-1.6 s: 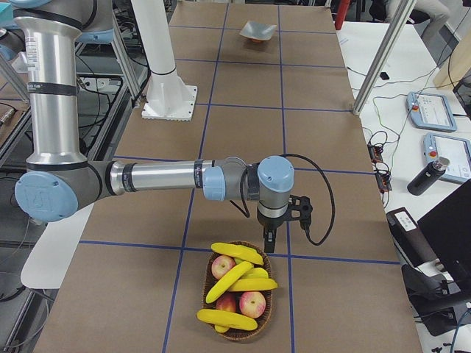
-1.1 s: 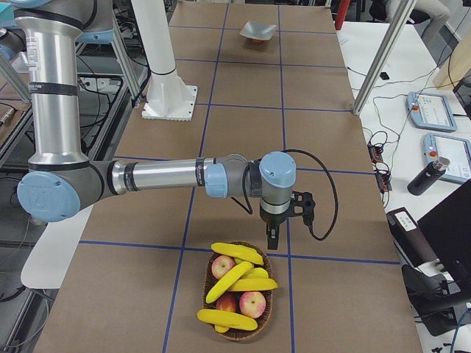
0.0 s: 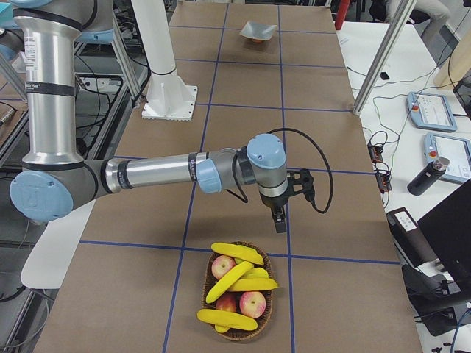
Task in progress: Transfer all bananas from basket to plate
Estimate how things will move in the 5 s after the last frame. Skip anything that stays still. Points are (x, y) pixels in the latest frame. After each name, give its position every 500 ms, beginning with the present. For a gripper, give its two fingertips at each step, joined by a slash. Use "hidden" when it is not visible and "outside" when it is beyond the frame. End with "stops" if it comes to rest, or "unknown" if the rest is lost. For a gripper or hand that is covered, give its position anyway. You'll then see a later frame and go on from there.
yellow banana: (238, 252) (238, 252) (237, 251) (237, 250) (236, 249) (242, 246) (265, 228) (292, 193) (310, 154) (307, 130) (303, 106)
robot's left gripper: outside outside outside outside outside outside outside outside/(287, 2) (300, 12)/(294, 17) (300, 32)/(296, 33) (279, 57)/(271, 55)
robot's right gripper: (273, 205)/(278, 230) (256, 212)/(257, 235) (246, 234)/(244, 257) (243, 240)/(242, 261) (243, 244)/(242, 254) (245, 245)/(245, 256) (270, 224)/(271, 235) (304, 189)/(303, 200) (319, 152)/(317, 162) (321, 124)/(317, 133) (314, 98)/(311, 107)

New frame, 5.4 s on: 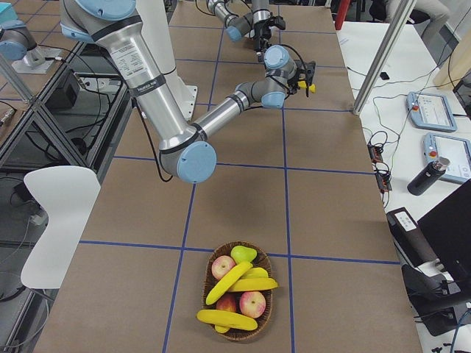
yellow banana: (300, 85) (290, 77) (284, 72) (279, 68) hidden hidden hidden hidden (274, 22) (272, 20) (267, 16)
robot's left gripper: (270, 66)/(261, 62) (269, 67)/(261, 63) (269, 68)/(262, 65) (265, 71)/(261, 69) (261, 74)/(257, 72) (261, 74)/(258, 72) (261, 70)/(258, 69) (262, 55)/(260, 54) (267, 35)/(265, 36) (267, 23)/(265, 25) (260, 20)/(257, 23)
robot's right gripper: (301, 81)/(299, 90) (287, 71)/(286, 79) (279, 65)/(278, 74) (278, 64)/(276, 72) (279, 63)/(278, 72) (282, 62)/(279, 81) (298, 87)/(296, 106) (312, 129)/(312, 147) (313, 169)/(318, 189) (307, 189)/(313, 210) (308, 189)/(314, 210)

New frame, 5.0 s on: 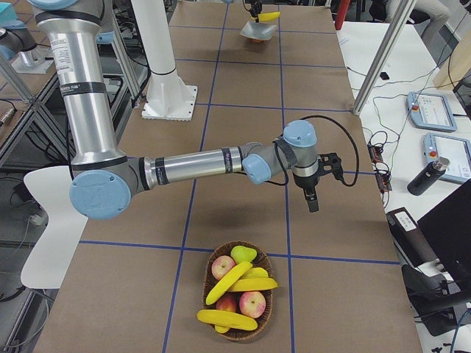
yellow banana: (266, 16) (262, 24) (257, 31) stops
yellow banana: (228, 281) (228, 281) (228, 281) (228, 281) (228, 281) (228, 281) (228, 281) (228, 281) (228, 281) (230, 278) (234, 272)
robot's left gripper: (259, 20)/(257, 23) (255, 20)/(252, 23) (255, 19)/(251, 24) (259, 18)/(251, 24) (269, 20)/(261, 26) (274, 20)/(267, 26) stops
robot's right gripper: (308, 189)/(314, 210) (308, 190)/(314, 211) (308, 190)/(314, 211) (307, 191)/(313, 212) (301, 193)/(306, 214) (275, 211)/(285, 233) (245, 236)/(258, 258) (229, 256)/(243, 278) (227, 265)/(241, 286) (230, 269)/(239, 282) (235, 264)/(242, 273)

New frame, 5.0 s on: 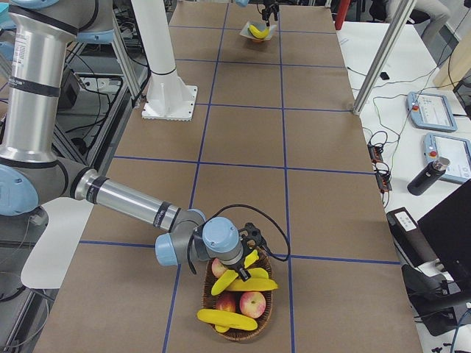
yellow banana: (234, 271) (260, 259) (283, 238) (302, 200) (310, 161) (305, 121) (298, 95) (291, 81) (283, 67) (279, 64) (277, 62)
robot's left gripper: (275, 21)/(267, 27) (275, 22)/(267, 27) (275, 22)/(268, 27) (282, 22)/(276, 27) (292, 28)/(288, 31) (289, 43)/(285, 42) (283, 54)/(279, 51) (275, 62)/(271, 58) (267, 67)/(262, 63) stops
robot's right gripper: (236, 263)/(242, 273) (257, 254)/(263, 264) (294, 231)/(299, 242) (317, 187)/(320, 197) (317, 149)/(317, 158) (311, 113)/(310, 122) (298, 84)/(296, 93) (285, 68)/(283, 77) (282, 62)/(280, 71) (279, 61)/(278, 69) (277, 60)/(275, 68)

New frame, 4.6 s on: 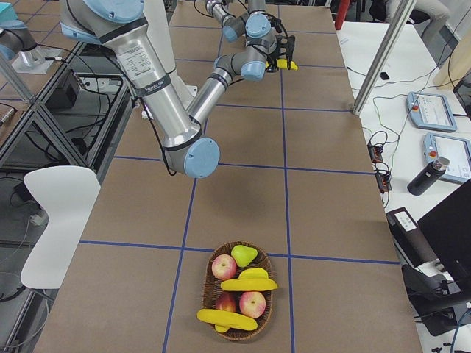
yellow banana: (278, 63) (277, 62) (275, 63) (272, 64) (266, 61) (264, 47) (267, 28) (270, 10) (268, 11) (264, 21) (259, 31)
robot's left gripper: (264, 68)/(259, 63) (264, 68)/(259, 64) (262, 69)/(260, 67) (261, 70)/(259, 68) (258, 66)/(256, 64) (263, 46)/(261, 46) (268, 22)/(265, 23) (266, 8)/(261, 11) (263, 8)/(258, 11) (255, 21)/(250, 24) (253, 26)/(248, 29)
robot's right gripper: (278, 61)/(277, 69) (276, 59)/(275, 68) (277, 58)/(276, 67) (283, 54)/(282, 74) (306, 93)/(305, 111) (320, 144)/(324, 163) (319, 175)/(326, 194) stops

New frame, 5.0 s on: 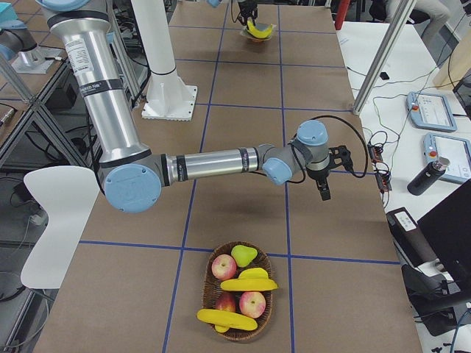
yellow banana: (249, 285) (249, 285) (249, 285) (249, 285) (249, 285) (249, 285) (249, 285) (249, 285) (250, 284) (253, 278) (264, 272)
robot's left gripper: (253, 26)/(248, 29) (256, 25)/(245, 31) (265, 26)/(255, 32) (274, 24)/(265, 29) stops
robot's right gripper: (319, 178)/(325, 198) (319, 178)/(325, 198) (314, 187)/(321, 209) (291, 227)/(299, 251) (267, 256)/(273, 283) (264, 265)/(267, 291) (263, 272)/(265, 296) (262, 270)/(263, 292) (259, 274)/(260, 290) (262, 272)/(263, 284) (270, 266)/(271, 279)

